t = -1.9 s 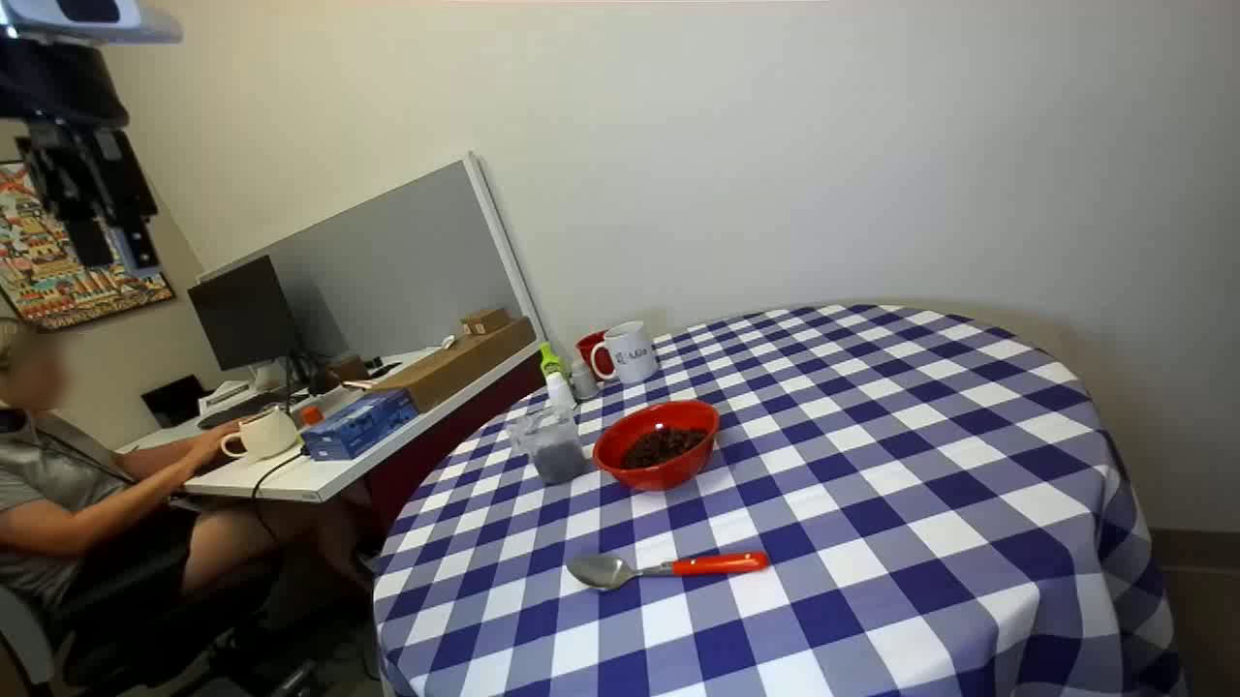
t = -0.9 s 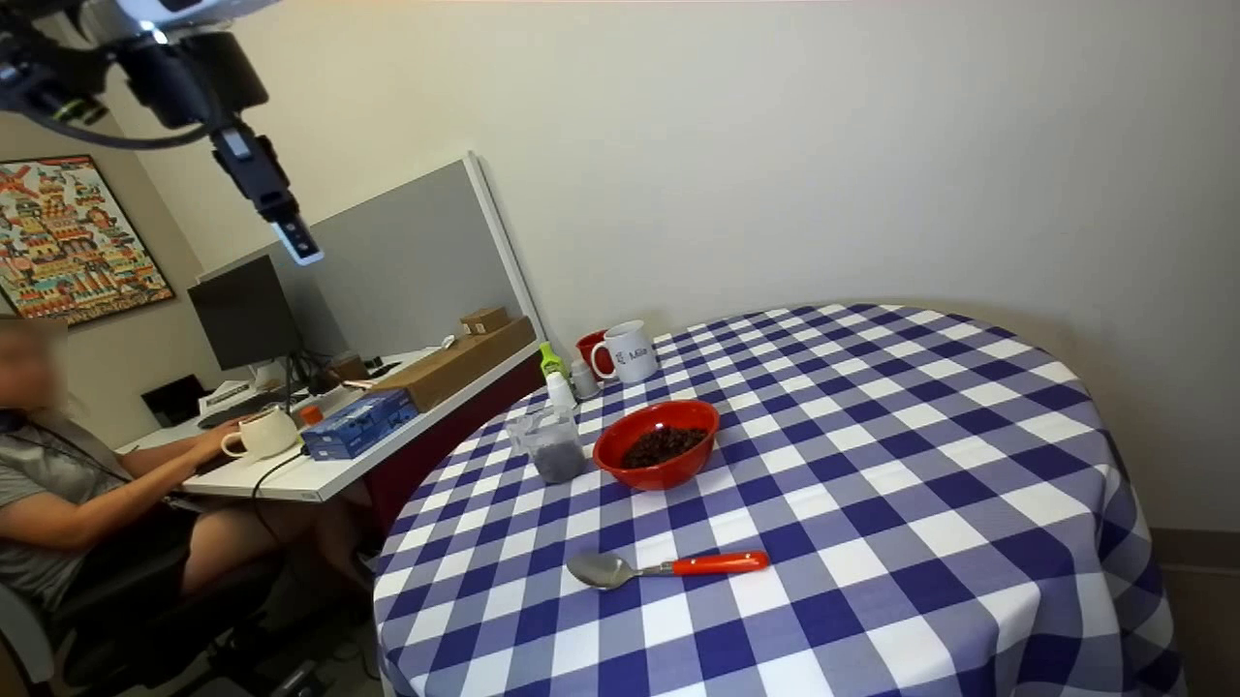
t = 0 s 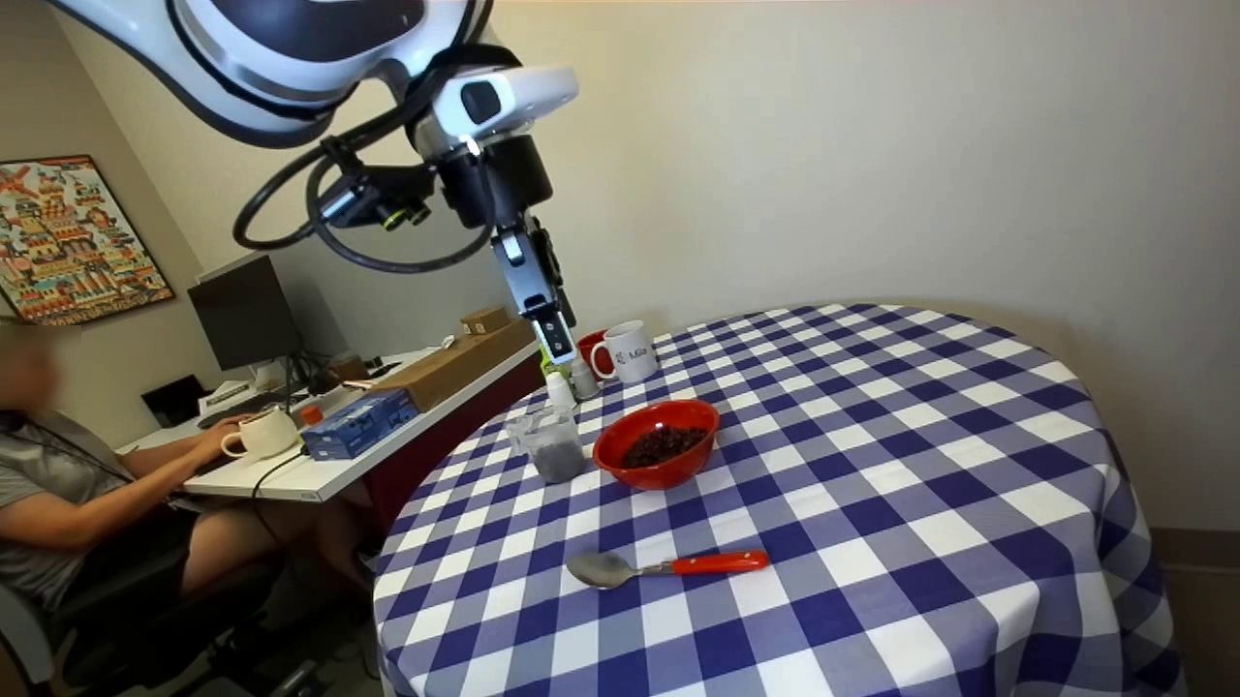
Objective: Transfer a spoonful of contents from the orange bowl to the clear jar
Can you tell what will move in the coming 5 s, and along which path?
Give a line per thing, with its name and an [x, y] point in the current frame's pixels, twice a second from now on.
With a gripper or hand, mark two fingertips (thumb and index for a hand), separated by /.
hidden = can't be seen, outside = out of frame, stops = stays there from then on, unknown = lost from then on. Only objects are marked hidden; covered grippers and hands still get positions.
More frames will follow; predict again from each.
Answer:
human hand on the right: [232, 426]/[248, 418] [232, 426]/[248, 418] [232, 426]/[248, 418] [232, 426]/[248, 418] [232, 426]/[248, 418] [232, 426]/[248, 418] [232, 426]/[248, 418] [229, 430]/[244, 424] [225, 430]/[240, 424] [94, 406]/[86, 384] [78, 404]/[72, 382]
gripper: [572, 358]/[571, 330] [646, 429]/[652, 388] [697, 482]/[703, 438] [733, 513]/[738, 466] [732, 547]/[738, 499] [732, 599]/[739, 555] [737, 598]/[738, 583] [727, 599]/[728, 559] [722, 597]/[722, 544] [729, 567]/[726, 517] [724, 578]/[723, 524]

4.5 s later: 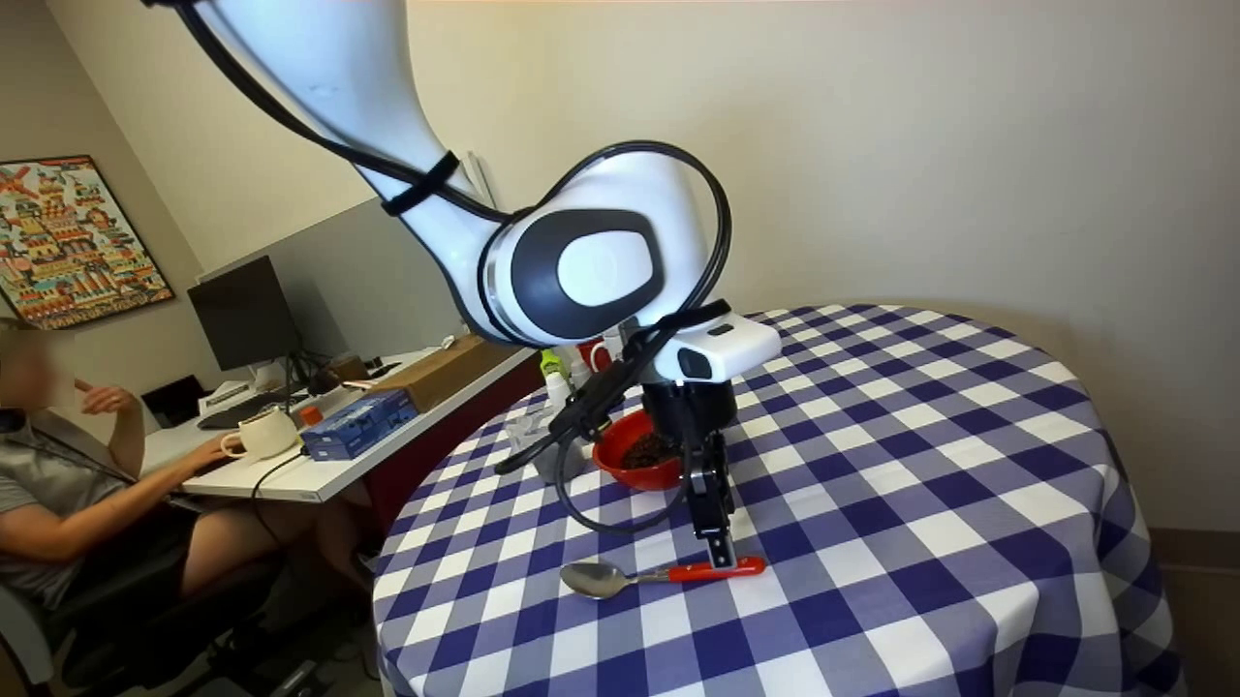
spoon with orange handle: [659, 573] [659, 573] [659, 573] [659, 573] [657, 572] [644, 529] [622, 429] [646, 373] [674, 352] [696, 372] [714, 375]
gripper: [728, 565]/[726, 515] [725, 580]/[724, 525] [741, 585]/[740, 537] [748, 592]/[747, 557] [754, 573]/[752, 559] [733, 521]/[731, 510] [694, 401]/[691, 395] [714, 317]/[709, 314] [711, 284]/[707, 283] [716, 297]/[712, 297] [725, 298]/[722, 297]

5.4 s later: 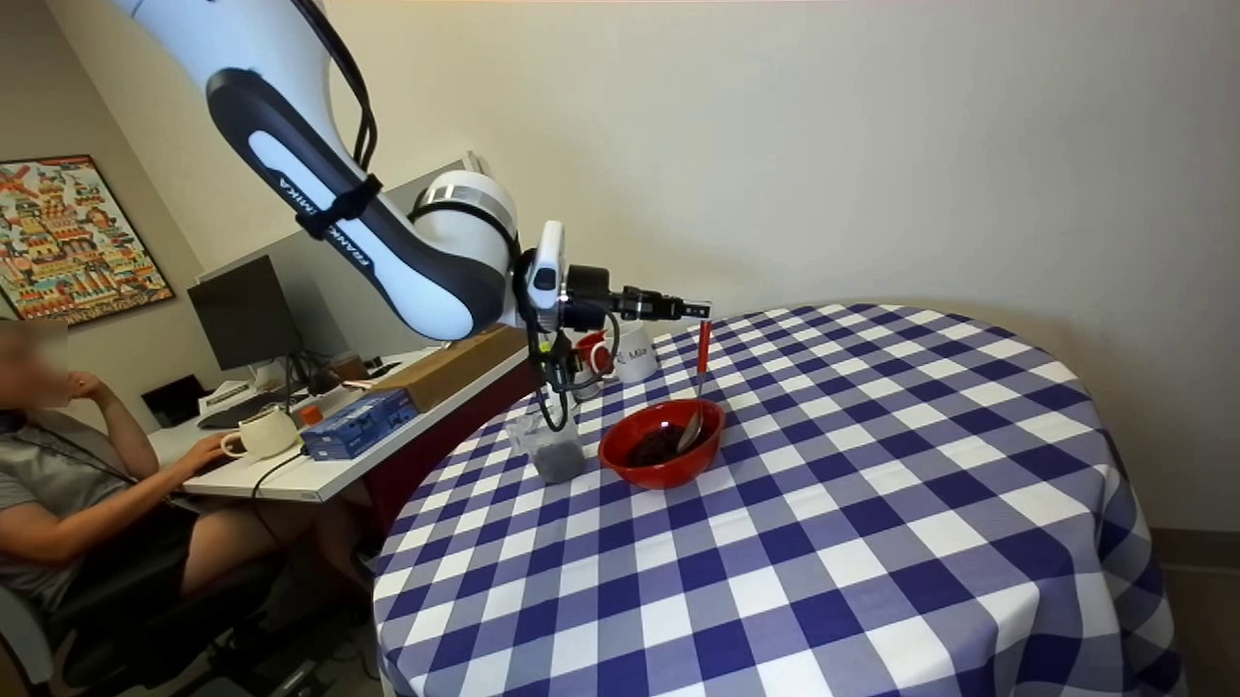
spoon with orange handle: [697, 381] [677, 398] [674, 414] [680, 428] [696, 440] [694, 449] [680, 454] stops
spoonful of dark beans: [661, 451] [657, 455] [650, 460] [647, 463] [653, 466] [652, 470] [637, 471] [626, 472] stops
gripper: [708, 312]/[704, 310] [687, 329]/[683, 328] [688, 350]/[685, 348] [711, 371]/[708, 367] [743, 396]/[742, 390] [747, 406]/[747, 399] [732, 419]/[735, 411] [726, 425]/[730, 417] [724, 428]/[729, 420] [720, 424]/[725, 415] [735, 424]/[741, 415]

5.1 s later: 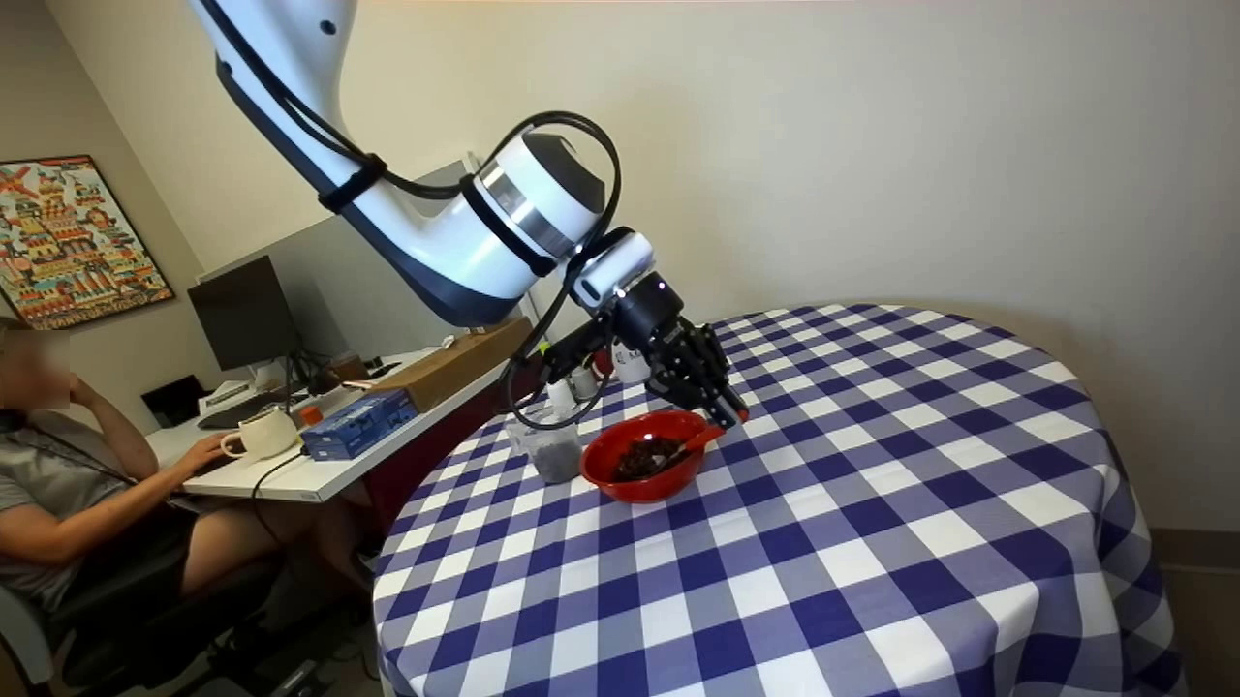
spoon with orange handle: [676, 449] [669, 427] [650, 394] [624, 380] [597, 369] [575, 361] stops
spoonful of dark beans: [632, 465] [626, 443] [611, 413] [586, 399] [561, 388] [540, 381] [537, 388] [534, 395] stops
human hand on the left: [229, 440]/[246, 436] [229, 440]/[246, 436] [95, 412]/[116, 412] [76, 409]/[97, 409] [76, 410]/[97, 410] [76, 411]/[97, 410] [77, 411]/[99, 410] [79, 412]/[101, 410] stops
human hand on the right: [50, 401]/[48, 385] [50, 401]/[48, 385] [50, 411]/[33, 412] [53, 414]/[37, 421] [57, 415]/[45, 426] [60, 416]/[50, 430] stops
gripper: [737, 424]/[742, 415] [727, 407]/[733, 398] [705, 372]/[709, 364] [672, 336]/[675, 328] [639, 326]/[642, 319] [619, 329]/[622, 322] [614, 331]/[616, 325] [606, 329]/[607, 324] [608, 320]/[608, 316] [600, 318]/[599, 314] [600, 312]/[599, 309]

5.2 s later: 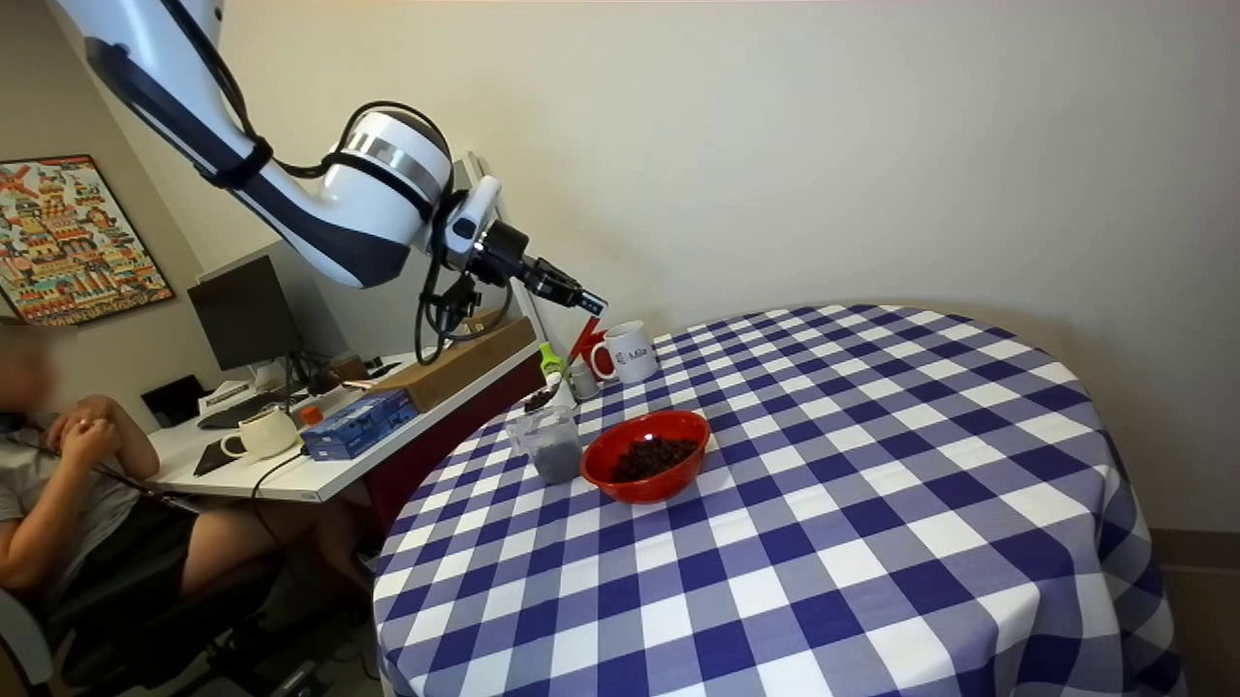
spoon with orange handle: [568, 360] [565, 356] [565, 353] [566, 352] [563, 350] [566, 341] [569, 330] [572, 319] [575, 308] [565, 322] [600, 328]
spoonful of dark beans: [537, 401] [537, 398] [538, 395] [540, 397] [544, 414] [551, 441] [554, 451] stops
gripper: [602, 310]/[600, 307] [596, 302]/[594, 300] [592, 292]/[589, 290] [594, 289]/[592, 287] [583, 289]/[580, 288] [581, 277]/[578, 276] [579, 258]/[576, 258] [578, 258]/[575, 258] [582, 237]/[579, 237] [594, 263]/[591, 259] [668, 268]/[668, 261]

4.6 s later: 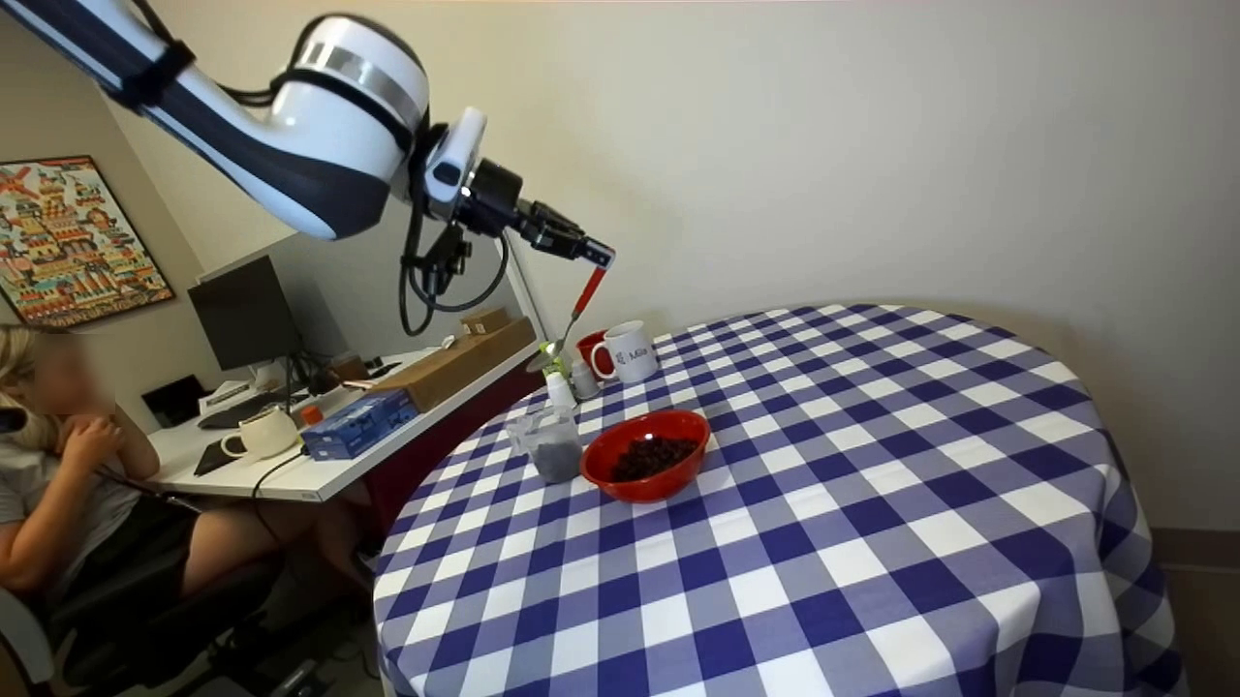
spoon with orange handle: [572, 321] [602, 334] [572, 414] [559, 483] [565, 532] [580, 573] [582, 589] [581, 599] stops
gripper: [610, 260]/[608, 255] [669, 287]/[670, 280] [648, 385]/[651, 375] [645, 473]/[649, 461] [654, 516]/[657, 504] [679, 574]/[682, 560] [662, 566]/[664, 553] [670, 603]/[673, 589] [649, 577]/[655, 536] [584, 427]/[571, 394] [502, 329]/[469, 322]

